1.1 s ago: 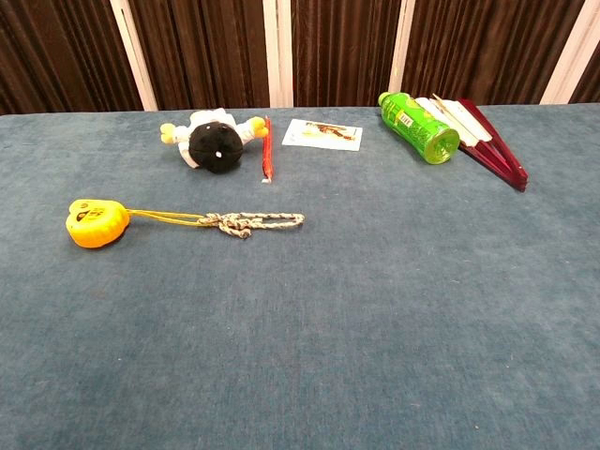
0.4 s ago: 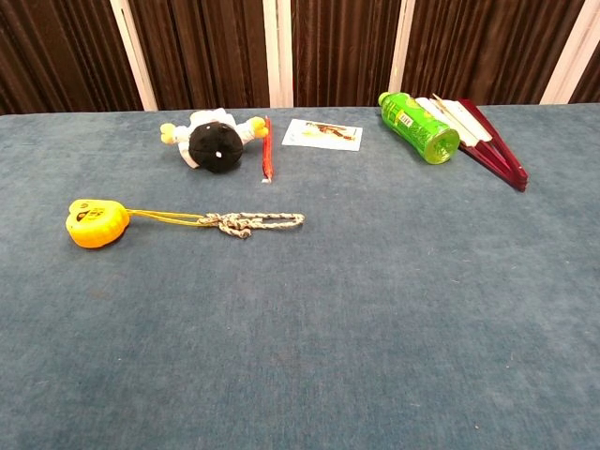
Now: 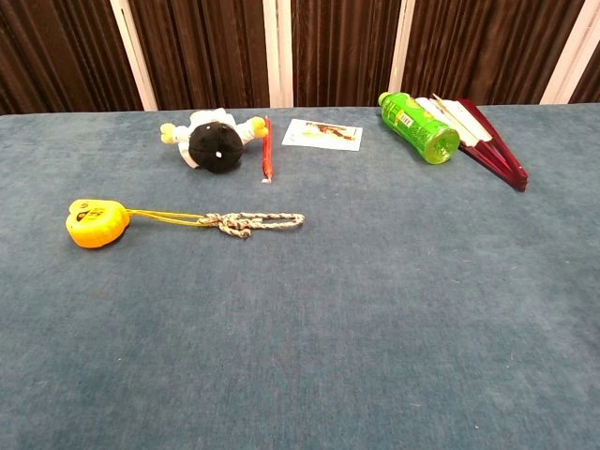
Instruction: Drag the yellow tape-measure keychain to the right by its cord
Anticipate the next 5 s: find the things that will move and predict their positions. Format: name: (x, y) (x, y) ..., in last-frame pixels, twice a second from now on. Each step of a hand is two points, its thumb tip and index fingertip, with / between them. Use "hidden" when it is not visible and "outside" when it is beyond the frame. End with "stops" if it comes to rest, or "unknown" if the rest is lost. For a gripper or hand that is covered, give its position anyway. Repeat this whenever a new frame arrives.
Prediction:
knotted braided cord: (247, 222) (247, 222) (247, 222) (247, 222) (247, 222) (247, 222) (247, 222) (247, 222) (247, 222) (249, 221) (264, 212)
robot hand: outside (476, 177)/(450, 122) (369, 206)/(352, 172) (331, 237)/(322, 216) (299, 233)/(293, 215) (292, 228)/(289, 214) (291, 229)/(289, 217) (289, 231)/(287, 221) (288, 229)/(287, 221) (291, 220)/(290, 214) (315, 203)/(313, 197)

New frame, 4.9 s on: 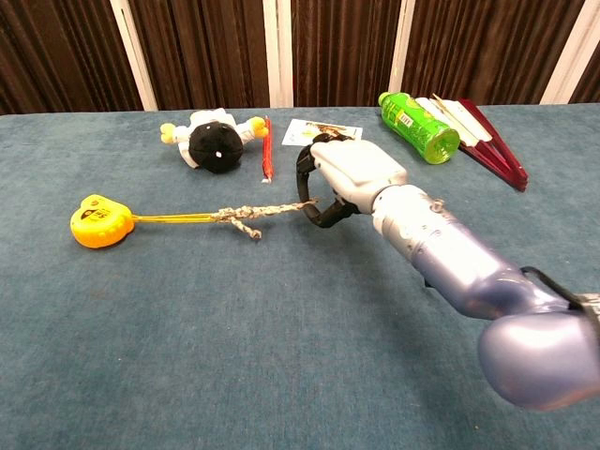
yellow tape-measure keychain: (103, 222) (135, 229) (199, 237) (279, 243) (369, 244) (444, 240) (492, 225) (508, 221) stops
knotted braided cord: (257, 214) (292, 204) (357, 194) (433, 178) (513, 158) (568, 129) (591, 129) (597, 152) (592, 191) stops
robot hand: (307, 206)/(305, 201) (347, 190)/(346, 185) (412, 174)/(410, 167) (488, 151)/(485, 145) (565, 124)/(562, 119) outside outside outside outside outside outside

